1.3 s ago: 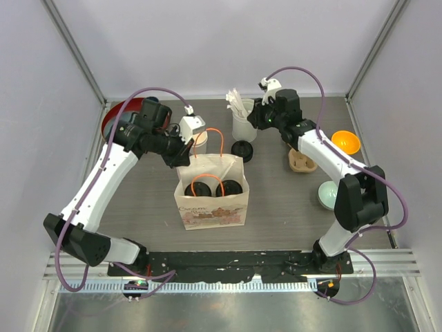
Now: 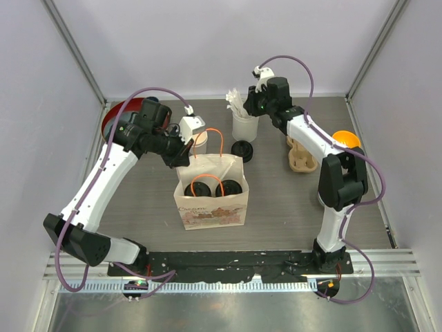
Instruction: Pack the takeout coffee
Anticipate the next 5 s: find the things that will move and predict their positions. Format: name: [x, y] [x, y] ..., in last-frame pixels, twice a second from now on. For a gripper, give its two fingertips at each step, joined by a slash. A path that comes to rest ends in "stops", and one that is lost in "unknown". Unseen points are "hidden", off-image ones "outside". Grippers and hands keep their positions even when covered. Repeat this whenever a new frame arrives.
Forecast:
paper bag with orange handles: [211, 190] [211, 190] [211, 190] [211, 190] [211, 188] [211, 188] [210, 187] [206, 185] [195, 180] [189, 176] [190, 176]
white wrapped straw: [242, 114] [245, 111] [258, 91] [261, 74] [237, 146] [215, 158] [217, 168] [214, 173] [204, 167] [201, 163] [202, 163]
coffee cup with black lid: [198, 196] [198, 196] [198, 196] [198, 196] [197, 195] [197, 195] [196, 195] [192, 193] [183, 188] [179, 184] [180, 183]
coffee cup with black lid: [229, 195] [229, 195] [229, 195] [229, 195] [227, 192] [227, 192] [226, 191] [222, 189] [212, 184] [208, 181] [209, 181]
robot's left gripper: [189, 163]/[189, 164] [189, 164]/[189, 164] [189, 164]/[189, 164] [189, 164]/[189, 164] [188, 163]/[188, 163] [188, 163]/[188, 164] [188, 164]/[188, 164] [186, 162]/[186, 163] [166, 154]/[167, 155] [170, 148]/[170, 148] [164, 134]/[174, 155]
robot's right gripper: [244, 106]/[247, 106] [247, 104]/[247, 104] [264, 80]/[264, 80] [276, 66]/[276, 66] [257, 135]/[257, 135] [224, 147]/[224, 147] [220, 156]/[228, 143] [230, 136]/[246, 118] [235, 138]/[252, 120] [235, 141]/[252, 123] [235, 142]/[251, 124]

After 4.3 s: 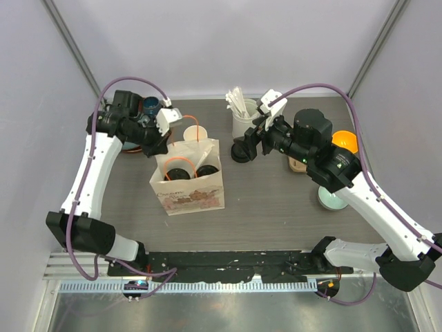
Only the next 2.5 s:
robot's left gripper: [168, 151]/[168, 152] [168, 140]/[174, 154] [146, 126]/[163, 148] [108, 158]/[132, 160] [126, 180]/[147, 181] [131, 176]/[152, 178]
robot's right gripper: [235, 139]/[252, 122] [235, 141]/[251, 123] [255, 125]/[276, 114] [303, 149]/[326, 152] [311, 167]/[331, 175] [312, 167]/[331, 176]

